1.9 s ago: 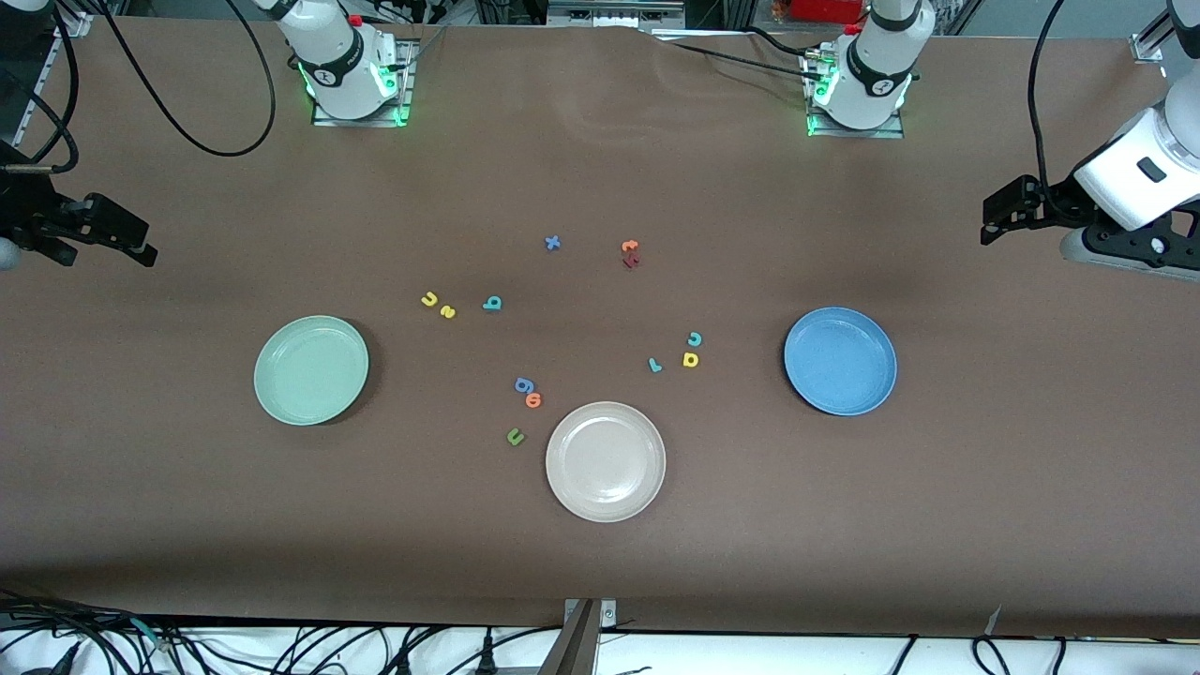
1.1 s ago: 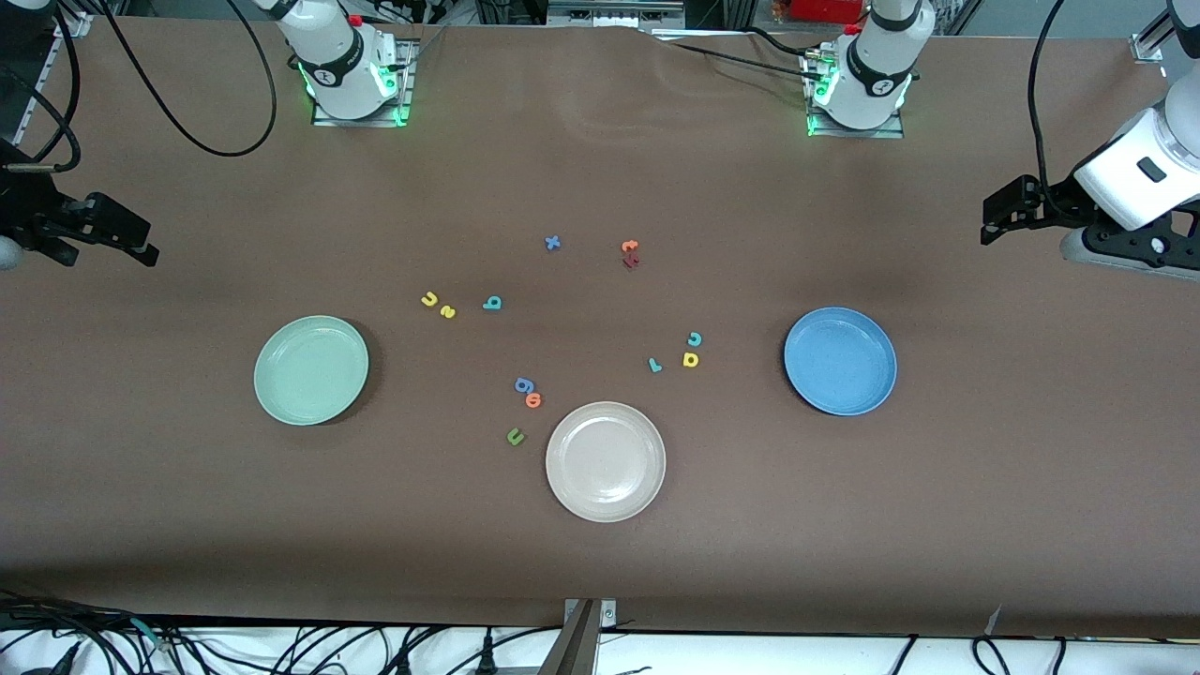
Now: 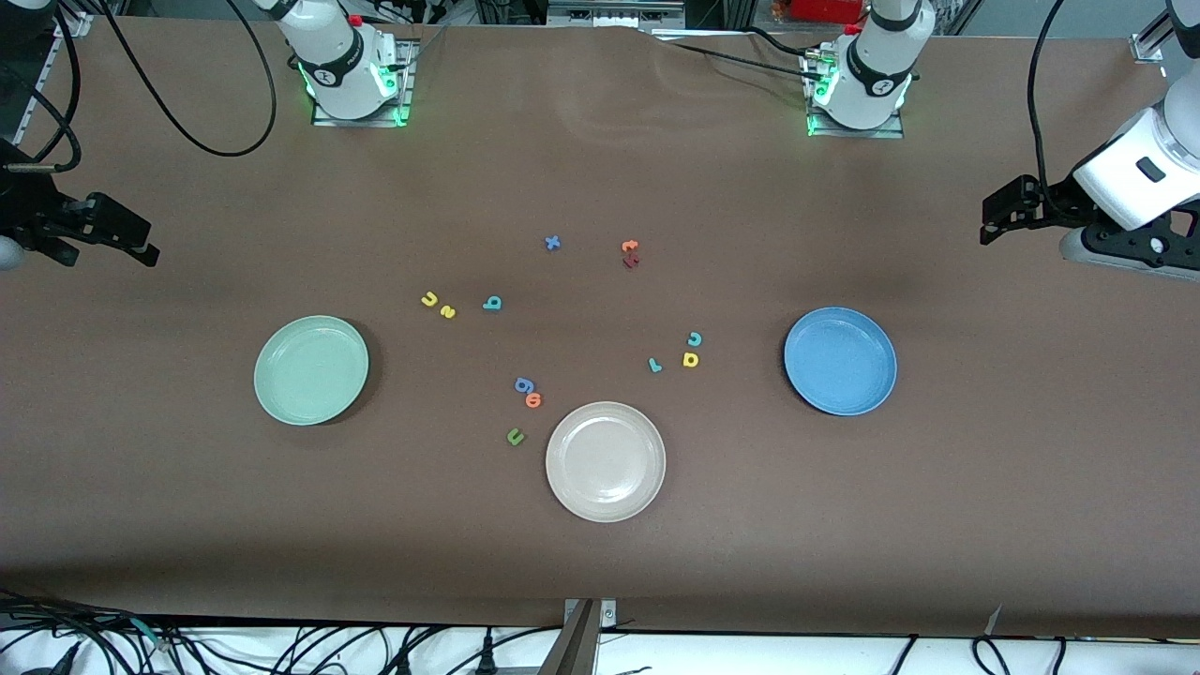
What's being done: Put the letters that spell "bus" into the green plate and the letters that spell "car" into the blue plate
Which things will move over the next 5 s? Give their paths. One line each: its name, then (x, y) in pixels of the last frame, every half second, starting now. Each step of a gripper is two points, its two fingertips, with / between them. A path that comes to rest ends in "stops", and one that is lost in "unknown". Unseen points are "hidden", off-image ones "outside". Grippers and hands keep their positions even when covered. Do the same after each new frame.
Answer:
robot's left gripper: (984, 237)/(1061, 251) (984, 237)/(1060, 251) (983, 232)/(1059, 246) (984, 230)/(1060, 244) (982, 230)/(1059, 244) (983, 229)/(1059, 244) (981, 229)/(1056, 243) (925, 248)/(993, 266) (784, 328)/(838, 349) (687, 343)/(737, 356) (676, 336)/(722, 346)
robot's right gripper: (79, 260)/(152, 260) (79, 260)/(152, 260) (79, 260)/(152, 260) (79, 260)/(152, 260) (79, 260)/(152, 260) (79, 260)/(152, 260) (79, 260)/(152, 260) (81, 260)/(155, 260) (99, 263)/(171, 262) (157, 294)/(226, 290) (273, 293)/(331, 296)

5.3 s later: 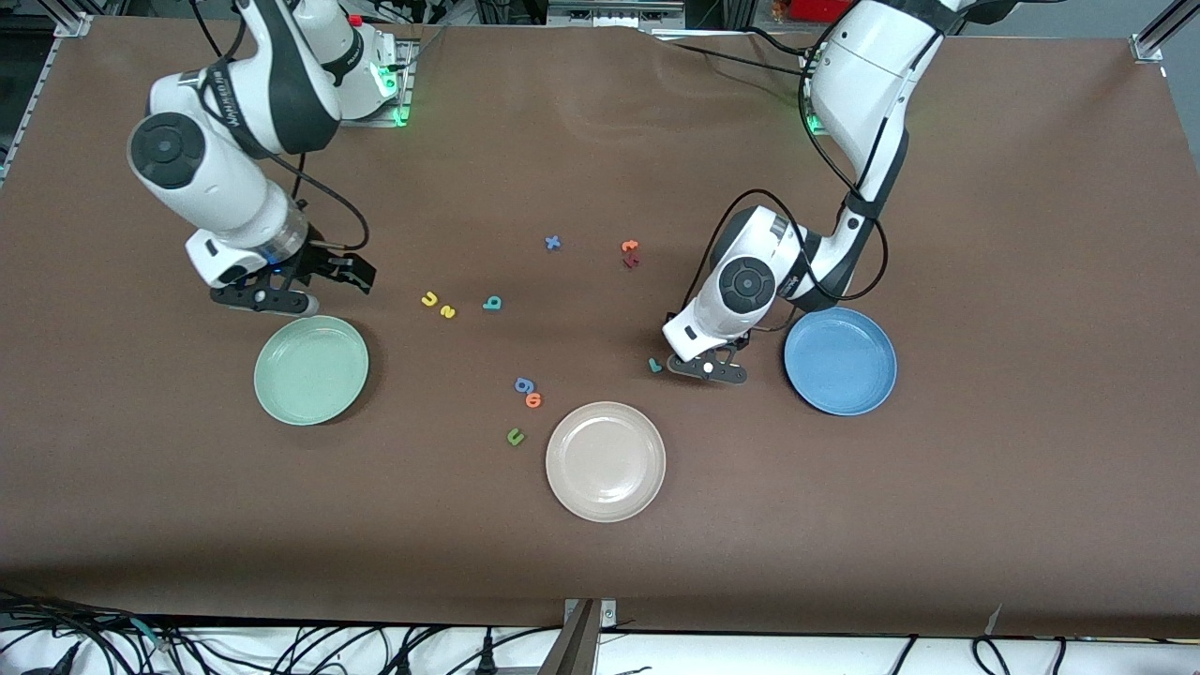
robot's left gripper: (677, 335)/(716, 343) (687, 342)/(701, 345) (701, 347)/(712, 349) (774, 348)/(787, 350) (818, 355)/(844, 362) (742, 341)/(790, 358) (684, 363)/(730, 382) (676, 358)/(710, 370) (676, 356)/(690, 361) (731, 361)/(747, 365) (802, 360)/(819, 365)
robot's right gripper: (310, 281)/(365, 289) (360, 284)/(408, 299) (386, 295)/(432, 308) (399, 298)/(448, 292) (398, 309)/(441, 286) (415, 316)/(455, 293) (413, 317)/(450, 296) (420, 314)/(439, 303) (422, 313)/(436, 305) (407, 314)/(422, 306) (355, 336)/(372, 329)

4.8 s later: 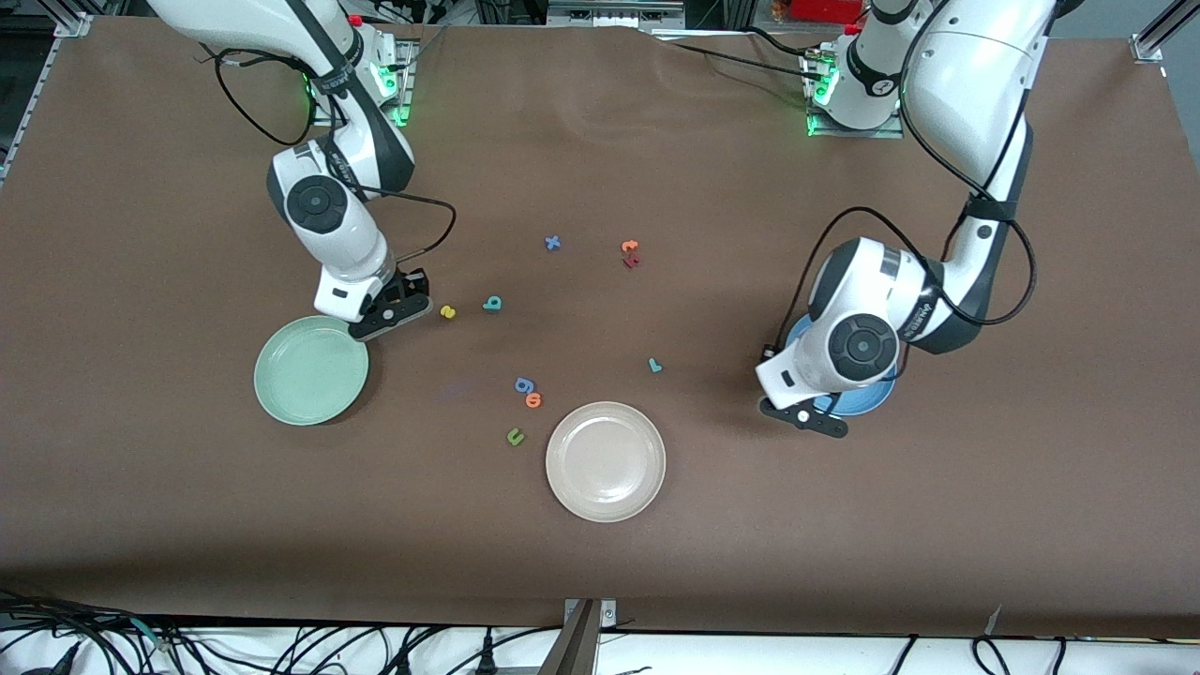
robot's left gripper: (786, 366)/(803, 371) (798, 358)/(828, 366) (731, 346)/(780, 365) (649, 348)/(694, 369) (630, 345)/(673, 364) (641, 351)/(671, 364) (646, 360)/(663, 368) (649, 364)/(658, 368) (680, 382)/(690, 385) (779, 384)/(789, 389) (823, 375)/(850, 387)
robot's right gripper: (392, 319)/(408, 312) (307, 348)/(325, 342) (308, 370)/(332, 361) (282, 365)/(334, 349) (388, 313)/(441, 314) (423, 310)/(469, 315) (426, 311)/(467, 319) (427, 308)/(466, 319) (437, 312)/(461, 319) (444, 315)/(457, 319) (388, 334)/(403, 335)

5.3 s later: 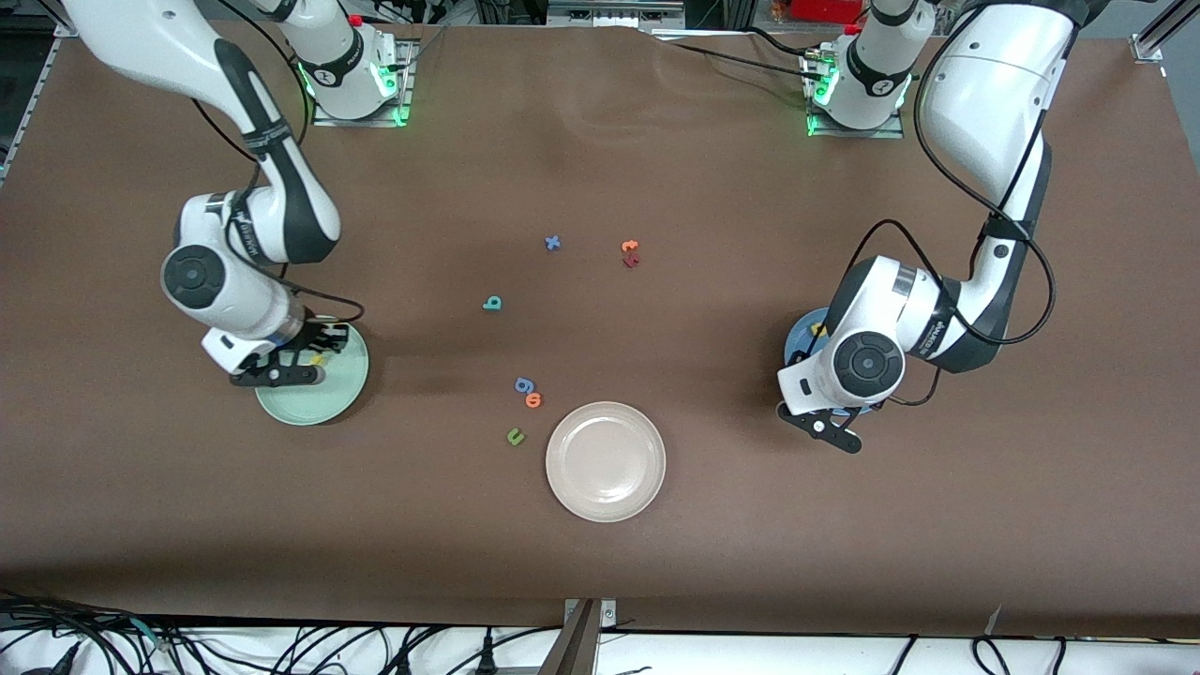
robot's left gripper: (808, 371)/(854, 393) (817, 339)/(877, 362) (940, 287)/(1018, 305) (956, 236)/(1036, 250) (958, 226)/(1034, 238) stops
robot's right gripper: (324, 349)/(339, 349) (317, 355)/(332, 354) (301, 358)/(344, 354) (328, 332)/(379, 334) (413, 304)/(461, 314) (437, 296)/(485, 286) (442, 304)/(480, 275) (462, 300)/(507, 287) (468, 297)/(510, 302) stops

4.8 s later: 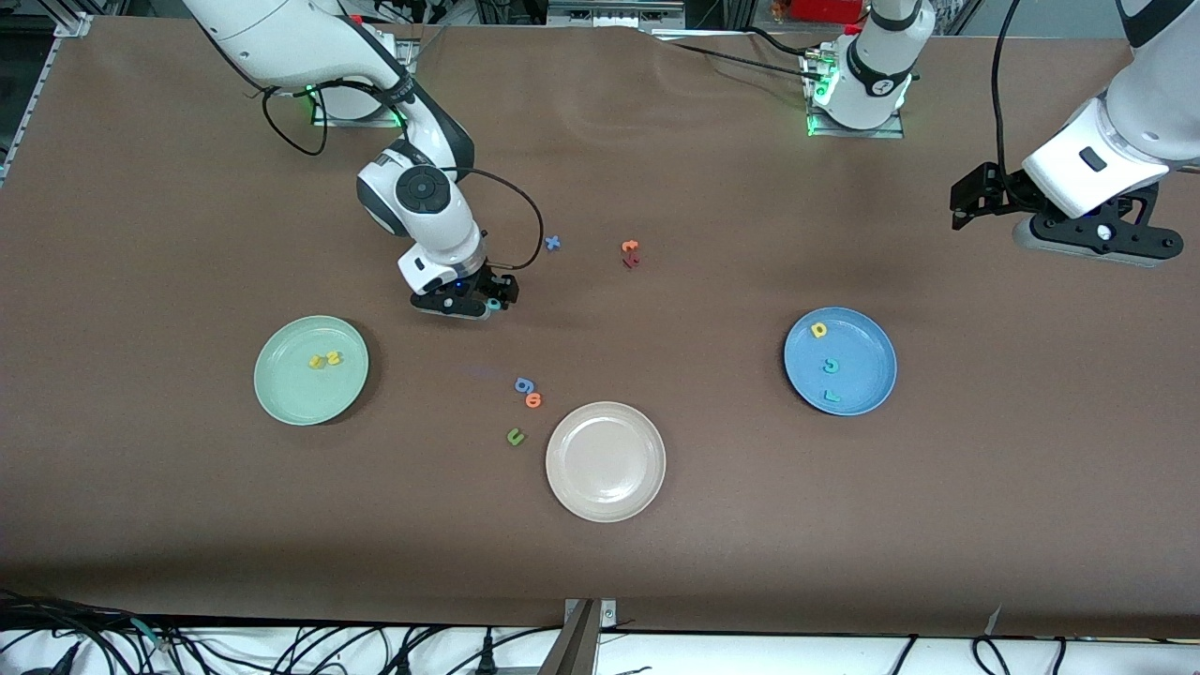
teal letter b: (491, 304) (491, 304) (491, 304) (491, 304) hidden hidden hidden (306, 345) stops
robot's right gripper: (466, 300)/(505, 306) (470, 300)/(508, 305) (476, 301)/(509, 305) (486, 304)/(502, 306) (490, 310)/(503, 311) (431, 333)/(445, 333) (348, 343)/(363, 341) (297, 346)/(311, 343) (291, 346)/(322, 339) (247, 343)/(300, 334) (142, 318)/(208, 308)

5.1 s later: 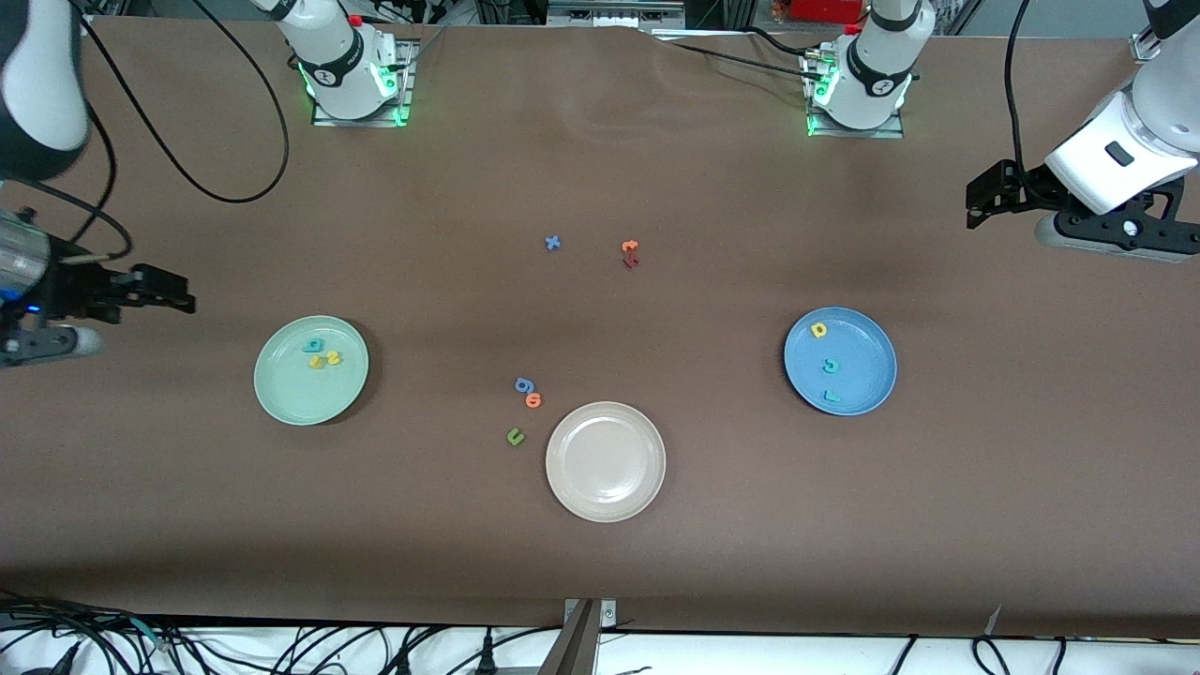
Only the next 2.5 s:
robot's right gripper: (126, 317)/(194, 307) (32, 322)/(115, 313) (16, 242)/(101, 232) (49, 223)/(128, 214) (51, 233)/(129, 225) (52, 235)/(130, 226)

